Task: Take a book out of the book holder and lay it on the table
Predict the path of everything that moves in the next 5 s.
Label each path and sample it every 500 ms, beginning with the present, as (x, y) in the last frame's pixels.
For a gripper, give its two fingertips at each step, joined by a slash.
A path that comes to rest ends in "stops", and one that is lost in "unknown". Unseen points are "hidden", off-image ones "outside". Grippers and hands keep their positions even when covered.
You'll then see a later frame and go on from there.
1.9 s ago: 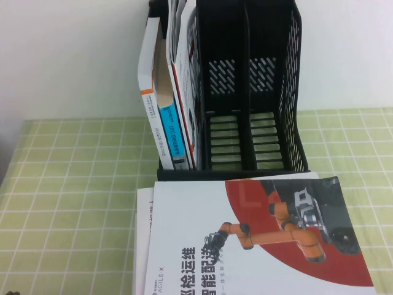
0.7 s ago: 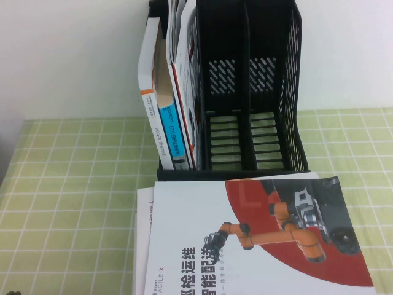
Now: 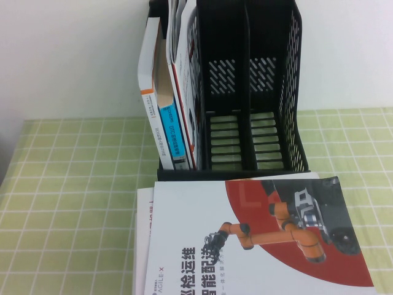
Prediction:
robot's left gripper: outside outside outside outside outside (47, 73)/(47, 73) (146, 81)/(146, 81) (152, 57)/(152, 57) (167, 53)/(167, 53) (174, 42)/(174, 42) (177, 46)/(177, 46)
robot's right gripper: outside outside outside outside outside (291, 134)/(291, 134) (244, 105)/(244, 105) (238, 106)/(238, 106) (209, 88)/(209, 88) (194, 87)/(201, 84) (190, 81)/(199, 77)

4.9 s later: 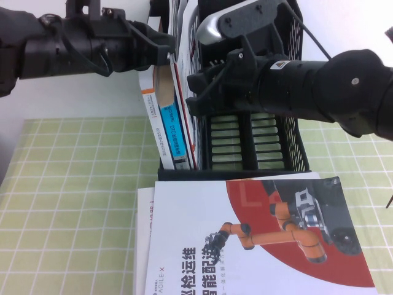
white and red Leador brochure: (187, 80) (188, 80) (188, 80) (187, 80) (187, 80) (189, 80) (195, 79) (200, 74) (237, 63) (283, 82) (277, 147)
robot's left gripper: (177, 46)/(177, 46) (176, 45)/(176, 45) (175, 44)/(175, 44) (174, 44)/(174, 44) (172, 43)/(172, 43) (172, 43)/(172, 43) (172, 43)/(172, 43) (172, 43)/(172, 43) (177, 45)/(178, 45) (167, 62)/(167, 62) (83, 79)/(83, 79)
robot's right gripper: (190, 82)/(199, 78) (171, 74)/(185, 68) (168, 83)/(181, 75) (171, 65)/(185, 57) (173, 67)/(187, 61) (173, 75)/(187, 69) (188, 70)/(202, 64) (192, 101)/(196, 99) (233, 12)/(234, 12) outside (286, 133)/(286, 131)

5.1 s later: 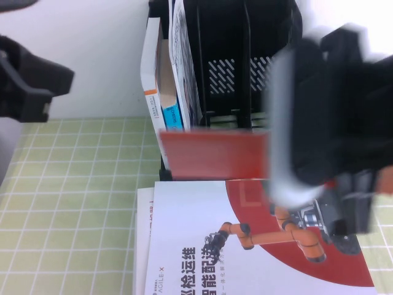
white and red Leador brochure: (276, 160) (271, 190) (265, 220) (264, 236) stops
robot's left gripper: (68, 78)/(68, 78) (47, 78)/(47, 78) (45, 75)/(45, 75) (45, 69)/(45, 69) (78, 57)/(78, 57) (80, 125)/(80, 125) (65, 243)/(65, 243) (71, 253)/(71, 253) (63, 254)/(63, 254) outside outside
robot's right gripper: (268, 148)/(267, 146) (212, 257)/(211, 256) (229, 266)/(228, 258) outside/(210, 294) outside (312, 239)/(312, 239) outside outside stops

